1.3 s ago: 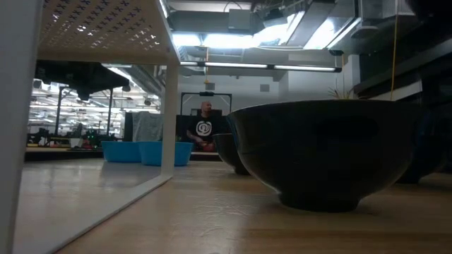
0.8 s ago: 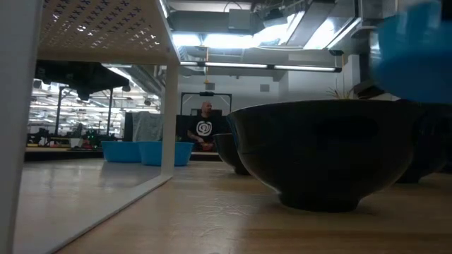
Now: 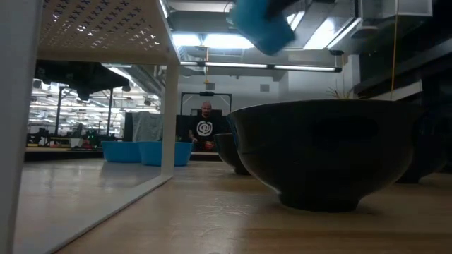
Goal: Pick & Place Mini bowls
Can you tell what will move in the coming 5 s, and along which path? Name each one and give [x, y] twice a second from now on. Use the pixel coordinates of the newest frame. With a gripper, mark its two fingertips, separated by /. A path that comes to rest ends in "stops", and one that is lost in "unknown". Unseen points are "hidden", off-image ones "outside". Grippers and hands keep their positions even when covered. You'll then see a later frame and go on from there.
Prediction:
blue mini bowl: [261, 24] hidden hidden hidden hidden [153, 6] [155, 7] [154, 7] [152, 6] stops

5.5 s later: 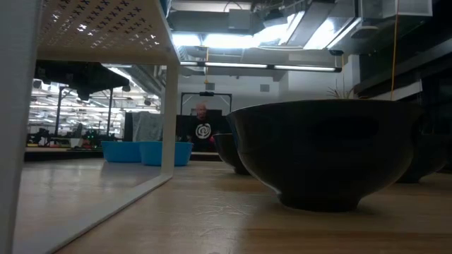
left gripper: [82, 99]/[86, 99] [83, 101]/[87, 101] [83, 103]/[88, 102] outside outside outside [132, 92]/[136, 91] [130, 98]/[134, 96] [129, 99]/[133, 97] [115, 109]/[119, 108] [98, 130]/[105, 128]
right gripper: outside outside outside outside [270, 27]/[263, 11] [321, 50]/[310, 30] [345, 60]/[348, 56] [357, 90]/[353, 79] [360, 97]/[355, 90] stops

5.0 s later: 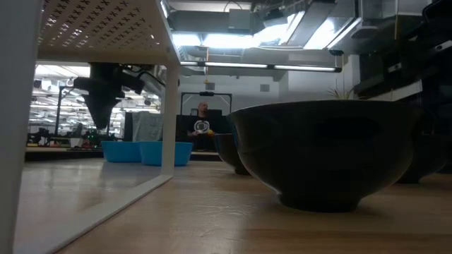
blue mini bowl: [123, 152] [124, 152] [125, 152] [126, 152] [126, 152] [126, 152] [126, 152] [126, 152] [126, 148] [126, 128] [124, 104]
left gripper: [98, 130]/[105, 128] [102, 135]/[108, 133] [105, 140]/[110, 139] [109, 145]/[112, 144] [110, 137]/[115, 135] [110, 132]/[117, 130] [106, 141]/[117, 136] [107, 147]/[114, 145] [108, 146]/[112, 144] [114, 126]/[117, 124] [117, 103]/[120, 100]

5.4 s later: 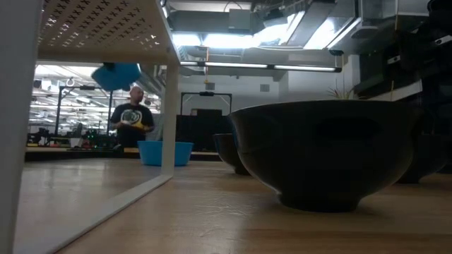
blue mini bowl: [117, 75] [104, 56] hidden hidden hidden hidden hidden hidden hidden hidden hidden

